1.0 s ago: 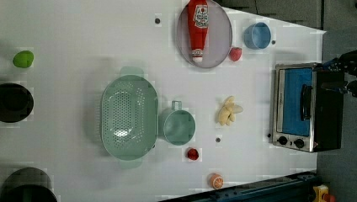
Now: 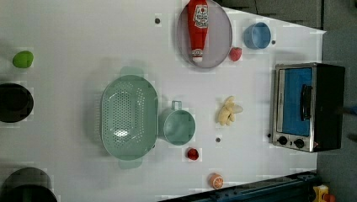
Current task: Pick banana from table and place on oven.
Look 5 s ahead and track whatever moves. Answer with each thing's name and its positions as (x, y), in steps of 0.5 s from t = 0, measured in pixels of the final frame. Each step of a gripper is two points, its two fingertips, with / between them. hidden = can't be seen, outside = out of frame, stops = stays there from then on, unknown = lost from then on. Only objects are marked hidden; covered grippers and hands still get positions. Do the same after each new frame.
peeled toy banana: (229, 111) (229, 111) (229, 111) (229, 111) (228, 111) (229, 109) (243, 108) (300, 105) (345, 99) (338, 106) (348, 120)
black robot gripper: (336, 110)/(346, 131) (264, 98)/(279, 119) (244, 92)/(258, 111) (234, 97)/(246, 114) (221, 105)/(233, 116) (225, 107)/(233, 113) (238, 106)/(246, 111) (296, 101)/(305, 105) (342, 96)/(350, 99) (335, 103)/(343, 106) (345, 118)/(353, 122)

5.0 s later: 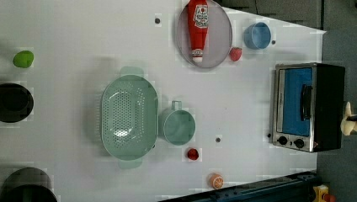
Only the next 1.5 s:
peeled toy banana: (350, 120) (334, 118) (333, 116) (332, 115)
black robot gripper: (345, 118)/(353, 121) (348, 110)/(355, 127) outside outside

